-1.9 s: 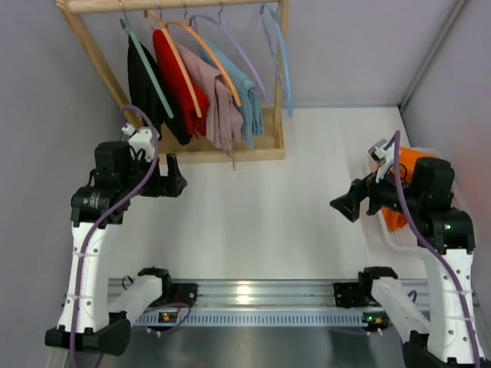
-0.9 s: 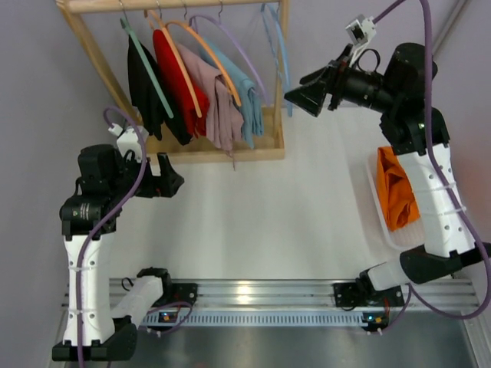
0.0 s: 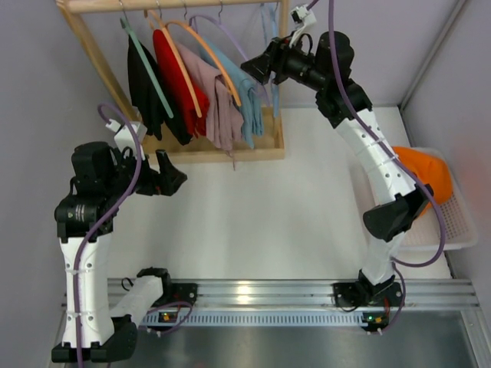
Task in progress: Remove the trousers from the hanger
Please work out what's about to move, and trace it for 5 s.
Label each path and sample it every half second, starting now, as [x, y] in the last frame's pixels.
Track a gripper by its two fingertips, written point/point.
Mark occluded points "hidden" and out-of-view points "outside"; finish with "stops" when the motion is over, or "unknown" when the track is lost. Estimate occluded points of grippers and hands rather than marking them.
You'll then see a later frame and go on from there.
light blue trousers: [236, 92] [235, 92] [234, 91] [233, 89] [232, 89] [231, 87] [234, 84] [238, 82] [255, 102] [274, 127] [276, 149]
purple hanger: [230, 52] [230, 52] [230, 52] [229, 51] [227, 51] [227, 48] [233, 44] [241, 42] [260, 60] [282, 83] [283, 106]
robot's left gripper: [158, 173]/[185, 177] [159, 173]/[186, 178] [158, 174]/[185, 179] [158, 177]/[185, 182] [158, 178]/[185, 183] [158, 178]/[185, 182] [159, 176]/[186, 179] [162, 171]/[188, 174] [172, 158]/[193, 164] [183, 137]/[197, 138] [229, 120]/[235, 117]
robot's right gripper: [241, 66]/[254, 60] [241, 64]/[250, 61] [237, 82]/[245, 79] [234, 80]/[241, 78] [234, 77]/[235, 76] [234, 73]/[236, 72] [240, 71]/[242, 70] [245, 67]/[247, 66] [270, 84]/[272, 83] [299, 118]/[301, 117] [299, 140]/[301, 139]

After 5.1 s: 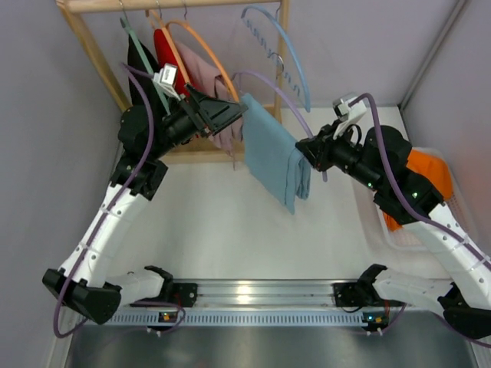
light blue trousers: [276, 153] [278, 155] [275, 153] [268, 156] [270, 161] [266, 168] [268, 170] [269, 170] [269, 170] [272, 167] [278, 164]
purple hanger: [283, 112] [286, 112] [283, 109] [279, 114] [278, 126] [276, 130] [274, 130] [274, 130] [274, 130] [274, 129] [270, 137]
robot's left gripper: [240, 112]/[246, 106] [277, 111]/[284, 100] [291, 106]/[297, 97] [294, 103]/[295, 101] [290, 123]/[291, 122] [289, 126]/[290, 125] [289, 125]/[290, 123] [289, 124]/[290, 123] [289, 124]/[290, 122] [288, 122]/[288, 121] [282, 129]/[282, 128]
robot's right gripper: [298, 142]/[300, 141] [299, 141]/[301, 140] [293, 140]/[294, 139] [286, 144]/[287, 144] [302, 144]/[328, 123] [322, 178]/[349, 161] [304, 195]/[325, 174] [290, 195]/[304, 175] [282, 185]/[292, 170] [288, 171]/[288, 170] [297, 150]/[298, 149]

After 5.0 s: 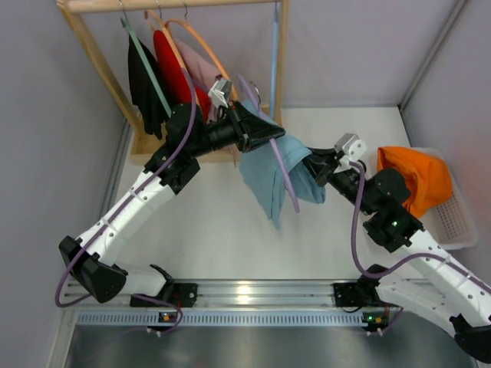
light blue trousers: [278, 164] [296, 166] [304, 143] [354, 126] [415, 153] [453, 199] [447, 218] [438, 213] [422, 198] [420, 191] [419, 190]
purple hanger: [269, 138] [272, 150] [271, 156] [266, 166] [264, 168] [262, 168] [257, 171] [254, 176] stops
robot's left gripper: [282, 130]/[283, 129] [281, 143]/[282, 142] [281, 150]/[282, 149] [279, 166]/[280, 165] [278, 167]/[279, 166] [277, 167]/[278, 167] [272, 172]/[273, 172] [268, 178]/[269, 177] [268, 181]/[269, 180] stops
robot's right gripper: [298, 149]/[299, 148] [312, 135]/[312, 135] [328, 114]/[328, 114] [387, 73]/[388, 73] [488, 74]/[489, 73] outside outside outside [448, 138]/[449, 138] [402, 145]/[426, 148] [405, 112]/[444, 111]

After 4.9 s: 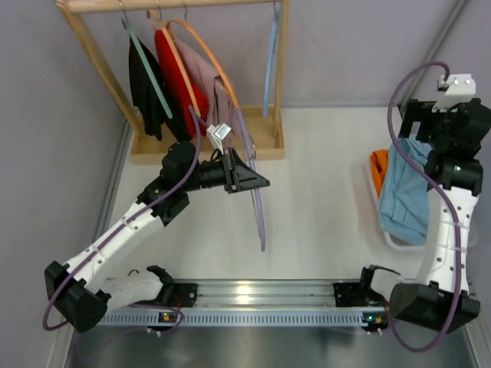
purple hanger: [253, 176] [251, 176] [256, 173] [259, 171] [260, 169] [264, 167] [276, 164] [276, 148] [267, 88] [264, 58] [263, 47]
robot's left gripper: [268, 182]/[269, 182] [265, 184]/[266, 184] [273, 179]/[273, 179] [275, 172]/[275, 172] [274, 166]/[275, 165] [274, 163]/[275, 162] [269, 166]/[278, 160] [253, 159]/[264, 159] [224, 151]/[238, 157] [218, 152]/[231, 158] [214, 154]/[227, 158]
robot's right gripper: [406, 117]/[444, 117] [372, 119]/[404, 100] [308, 175]/[321, 159] [270, 197]/[282, 183] [263, 199]/[271, 190] [265, 195]/[265, 195] [277, 193]/[277, 193] [278, 179]/[278, 179] [264, 117]/[264, 117] [258, 82]/[258, 82] [257, 67]/[257, 67]

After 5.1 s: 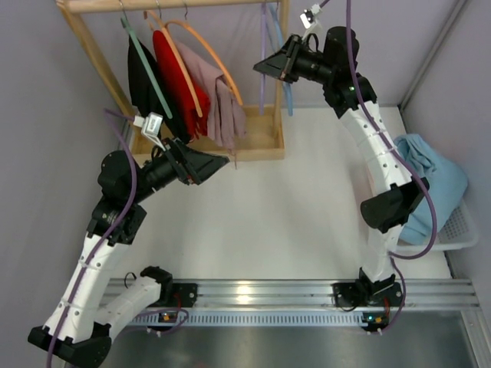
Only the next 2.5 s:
purple hanger: [263, 44] [263, 46] [261, 51] [262, 55] [265, 58] [267, 55]
robot's left gripper: [214, 155]/[227, 158] [214, 157]/[226, 158] [213, 157]/[225, 156] [211, 156]/[223, 155] [211, 158]/[223, 156] [209, 164]/[224, 166]
robot's right gripper: [256, 67]/[256, 67] [256, 66]/[256, 66] [254, 69]/[254, 70] [254, 67]/[256, 71] [260, 61]/[269, 74] [271, 80]/[287, 86]

